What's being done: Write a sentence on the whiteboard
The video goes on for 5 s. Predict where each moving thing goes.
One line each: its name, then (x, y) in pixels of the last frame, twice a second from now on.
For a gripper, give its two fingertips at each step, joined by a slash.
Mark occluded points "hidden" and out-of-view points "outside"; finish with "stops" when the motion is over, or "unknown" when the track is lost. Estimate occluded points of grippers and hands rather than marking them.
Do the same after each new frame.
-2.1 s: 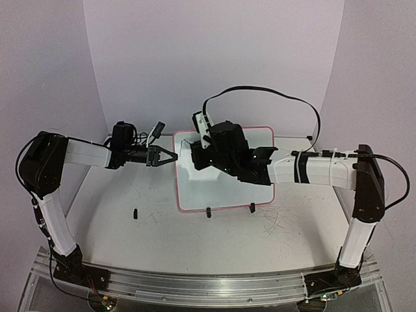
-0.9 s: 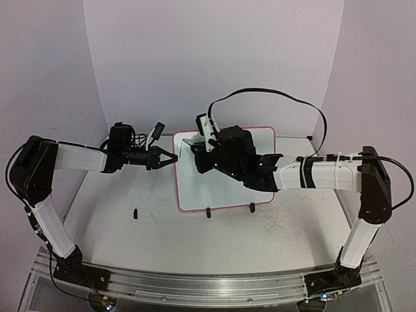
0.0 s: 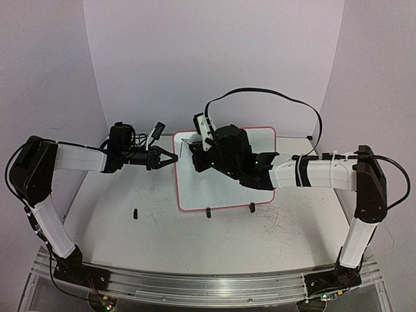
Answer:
whiteboard marker: (194, 148) (194, 148) (194, 149) (196, 151) (196, 152) (194, 155) (195, 157) (201, 159) (200, 161) (202, 162) (204, 163)
right gripper: (189, 147)/(192, 144) (189, 147)/(192, 144) (189, 149)/(192, 145) (192, 150)/(194, 146) (192, 151)/(194, 148) (190, 154)/(193, 150) (190, 156)/(193, 153) (197, 157)/(200, 154) (196, 159)/(199, 156) (198, 160)/(200, 157) (199, 162)/(202, 158)

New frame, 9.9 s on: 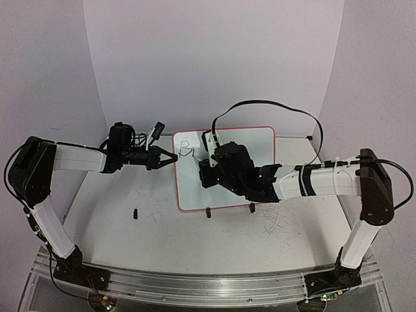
whiteboard marker: (202, 164) (202, 160) (204, 159) (211, 157) (211, 150) (210, 153) (211, 154) (211, 155) (211, 157) (211, 160) (211, 162)
right gripper: (199, 163)/(202, 160) (199, 159)/(202, 156) (201, 157)/(203, 154) (207, 156)/(209, 153) (206, 149)/(209, 145) (206, 152)/(208, 148) (207, 153)/(209, 150) (207, 154)/(209, 151) (207, 156)/(210, 153) (207, 159)/(210, 156) (207, 161)/(209, 158)

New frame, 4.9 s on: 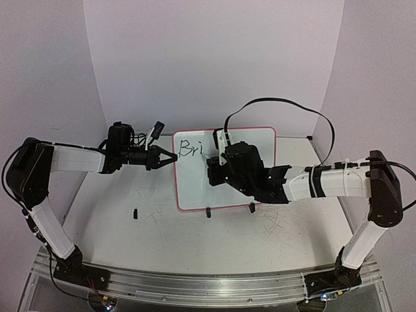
whiteboard marker: (211, 162) (212, 160) (218, 153) (220, 156) (218, 157) (217, 158) (218, 160) (219, 160) (219, 157) (218, 160) (217, 166)
right gripper: (207, 161)/(209, 158) (208, 159)/(211, 155) (213, 151)/(215, 148) (215, 155)/(218, 152) (214, 156)/(217, 153) (213, 157)/(216, 154) (213, 159)/(216, 155) (214, 159)/(217, 156) (214, 156)/(218, 152) (214, 158)/(217, 155) (212, 165)/(216, 162)

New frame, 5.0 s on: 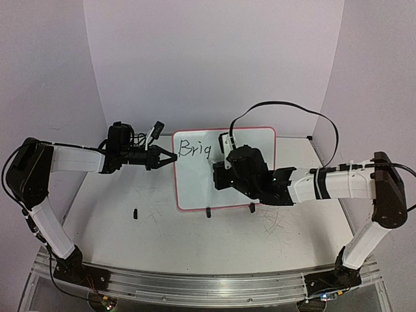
whiteboard marker: (217, 166) (214, 162) (231, 158) (227, 160) (225, 159) (224, 154) (224, 151) (224, 150) (223, 156) stops
right gripper: (213, 166)/(216, 162) (209, 161)/(212, 157) (224, 155)/(228, 152) (221, 158)/(224, 155) (219, 157)/(222, 154) (219, 152)/(222, 149) (219, 150)/(222, 147) (220, 149)/(223, 146) (219, 155)/(222, 151) stops

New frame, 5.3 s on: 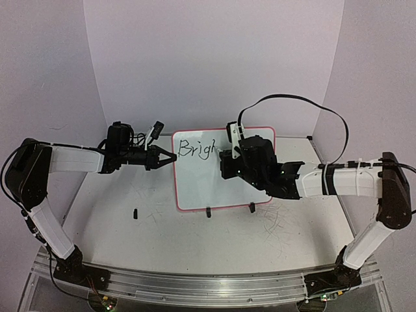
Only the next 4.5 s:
whiteboard marker: (224, 155) (226, 155) (229, 160) (235, 148) (233, 148) (232, 150) (232, 156) (235, 158) (232, 155) (231, 153)
right gripper: (219, 154)/(222, 151) (221, 154)/(224, 151) (225, 159)/(228, 156) (229, 147)/(233, 144) (229, 147)/(231, 144) (228, 149)/(231, 146) (228, 155)/(231, 152) (231, 158)/(233, 155) (227, 154)/(230, 151) (227, 152)/(229, 149)

